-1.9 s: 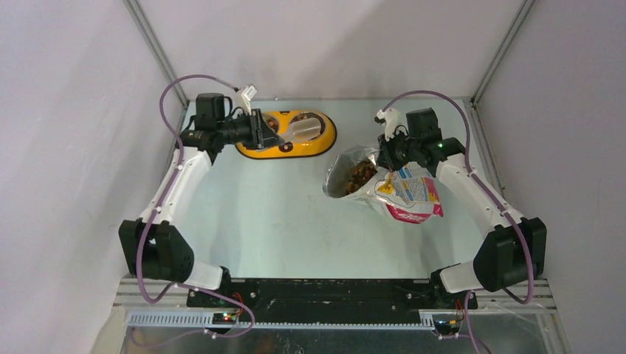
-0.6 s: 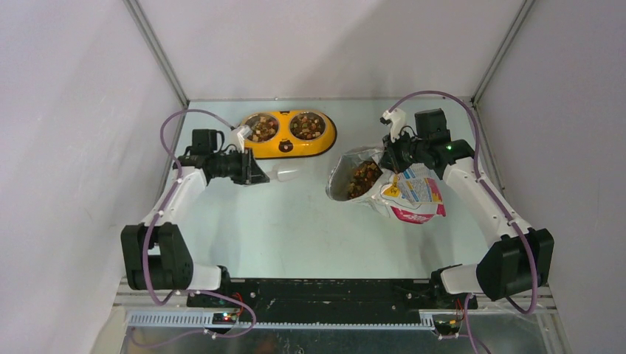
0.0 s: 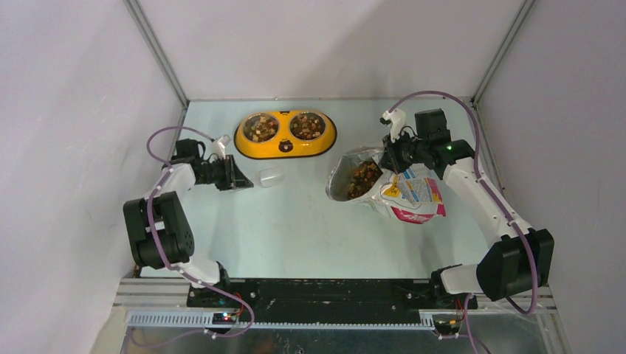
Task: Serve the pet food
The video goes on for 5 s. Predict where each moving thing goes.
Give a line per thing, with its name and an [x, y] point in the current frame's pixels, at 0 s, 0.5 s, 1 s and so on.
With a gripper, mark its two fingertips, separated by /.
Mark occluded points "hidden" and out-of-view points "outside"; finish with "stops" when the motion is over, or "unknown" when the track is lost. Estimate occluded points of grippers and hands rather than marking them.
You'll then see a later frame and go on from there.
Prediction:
clear plastic scoop: [265, 179] [260, 180] [255, 182] stops
printed pet food bag: [387, 185] [387, 185] [387, 185] [387, 185] [387, 185] [389, 186] [391, 191] [393, 196] stops
robot's left gripper: [249, 186]/[252, 185] [250, 186]/[253, 185] [248, 193]/[252, 192] [242, 193]/[249, 191] [231, 177]/[248, 175] [241, 154]/[260, 165] [278, 144]/[291, 169] [318, 162]/[320, 192] [342, 176]/[338, 201] [352, 182]/[347, 202] [351, 192]/[349, 198]
robot's right gripper: [380, 164]/[380, 164] [380, 164]/[380, 164] [380, 164]/[380, 164] [380, 164]/[380, 164] [380, 164]/[380, 164] [380, 166]/[380, 166] [380, 170]/[380, 170] [384, 183]/[384, 183] stops

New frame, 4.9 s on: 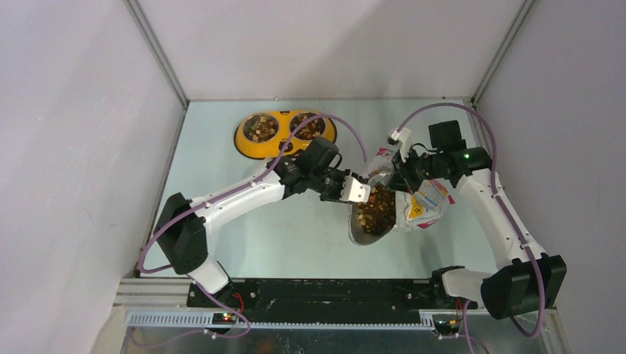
printed pet food bag: [397, 198] [398, 198] [396, 196] [394, 191] [395, 188] [395, 185] [396, 183] [398, 181] [405, 175] stops
robot's left gripper: [352, 190]/[349, 199] [351, 195]/[351, 195] [349, 186]/[349, 186] [348, 178]/[348, 178] [350, 175]/[350, 175] [353, 172]/[353, 172] [354, 172]/[354, 172] [355, 171]/[355, 171] [357, 166]/[357, 166] [356, 158]/[359, 167] [364, 134]/[364, 162]
robot's right gripper: [386, 186]/[386, 186] [383, 188]/[388, 181] [393, 197]/[408, 170] [413, 225]/[426, 193] [410, 234]/[419, 205] [399, 227]/[408, 201] [391, 223]/[398, 202] [397, 206]/[397, 206] [417, 193]/[417, 193] [434, 181]/[434, 181] [432, 186]/[432, 186]

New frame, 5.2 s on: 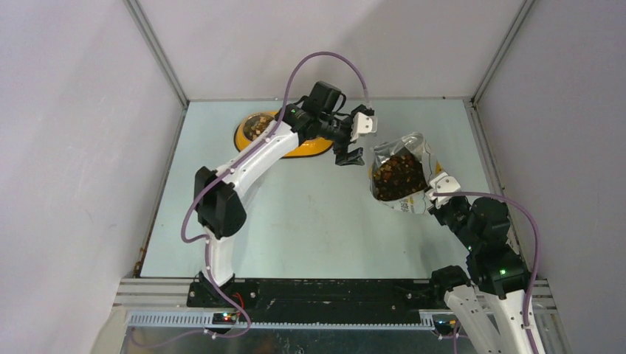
printed pet food bag: [406, 174] [405, 177] [404, 179] [408, 172] [394, 199] [391, 205] stops
robot's left gripper: [367, 136]/[365, 163] [380, 154]/[375, 168] [375, 163]/[375, 163] [352, 156]/[352, 156] [346, 148]/[352, 171] [321, 170]/[321, 201] [326, 206]/[319, 236] [341, 203]/[335, 230] [342, 210]/[340, 218] [342, 211]/[342, 211] [367, 181]/[367, 181]
robot's right gripper: [431, 189]/[431, 189] [429, 190]/[429, 190] [430, 191]/[430, 191] [445, 182]/[445, 182] [476, 163]/[476, 163] [434, 193]/[444, 185] [419, 196]/[432, 185] [423, 195]/[438, 185] [423, 195]/[437, 186] [417, 200]/[433, 187] [421, 212]/[441, 188]

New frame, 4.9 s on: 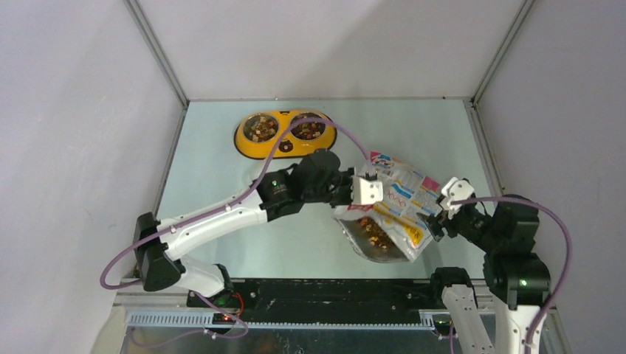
printed pet food bag: [392, 207] [392, 207] [392, 207] [393, 207] [396, 206] [402, 201] [409, 186] [407, 186] [407, 186] [409, 183] [394, 194]
robot's left gripper: [362, 189]/[362, 189] [344, 182]/[346, 202] [329, 214]/[321, 243] [345, 207]/[341, 230] [349, 220]/[347, 226] [361, 206]/[361, 206] [380, 174]/[380, 174] [381, 178]/[381, 178] [381, 179]/[381, 179] [382, 174]/[382, 174] [371, 170]/[371, 170]
robot's right gripper: [418, 211]/[437, 190] [422, 247]/[438, 217] [418, 240]/[435, 212] [415, 229]/[436, 204] [415, 228]/[436, 203] [419, 241]/[436, 209] [426, 239]/[441, 209] [427, 216]/[449, 189] [415, 213]/[434, 185] [427, 196]/[428, 194] [428, 198]/[428, 198]

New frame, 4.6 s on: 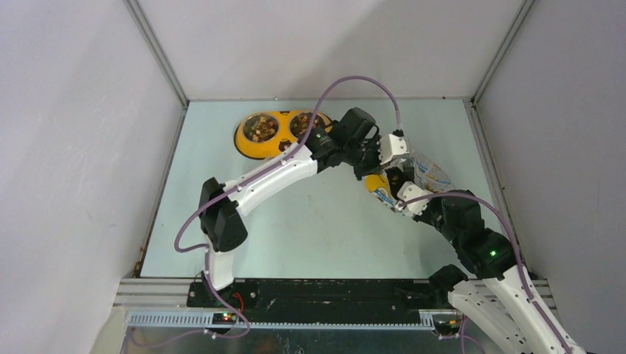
printed pet food bag: [409, 183] [388, 199] [375, 209] [375, 210] [377, 211] [378, 212] [377, 214] [375, 214] stops
robot's left gripper: [381, 173]/[381, 173] [363, 168]/[363, 168] [350, 154]/[350, 154] [311, 130]/[324, 160] [331, 152]/[333, 183] [342, 177]/[333, 206] [349, 186]/[349, 186] [336, 177]/[336, 177] [329, 178]/[329, 178] [323, 175]/[323, 175] [329, 162]/[328, 183]
robot's right gripper: [429, 196]/[429, 196] [425, 198]/[425, 198] [425, 181]/[425, 181] [419, 184]/[419, 184] [413, 196]/[413, 196] [418, 194]/[418, 194] [420, 201]/[420, 200] [421, 212]/[432, 188] [427, 201]/[427, 201] [426, 201]/[426, 201] [427, 206]/[427, 206]

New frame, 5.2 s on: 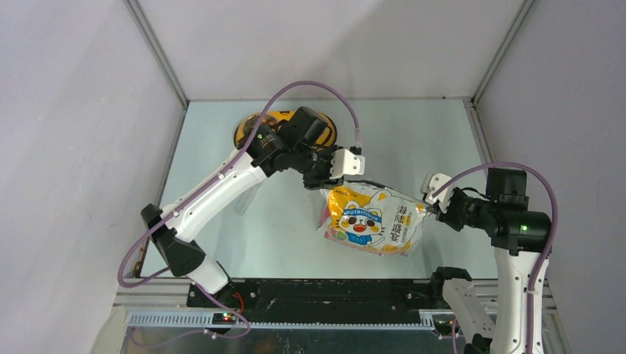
robot's left gripper: [335, 175]/[334, 188] [333, 185]/[333, 185] [343, 168]/[343, 185] [351, 182]/[351, 186] [348, 181]/[348, 181] [344, 180]/[344, 180] [343, 181]/[343, 181] [343, 182]/[343, 182] [342, 184]/[342, 184] [340, 188]/[340, 188] [340, 193]/[340, 193]
robot's right gripper: [428, 207]/[428, 207] [428, 206]/[428, 206] [428, 206]/[428, 206] [428, 207]/[428, 207] [428, 201]/[428, 201] [424, 186]/[425, 185] [410, 194]/[418, 177] [402, 180]/[405, 173] [401, 180]/[402, 179] [393, 194]/[396, 183] [389, 194]/[392, 182]

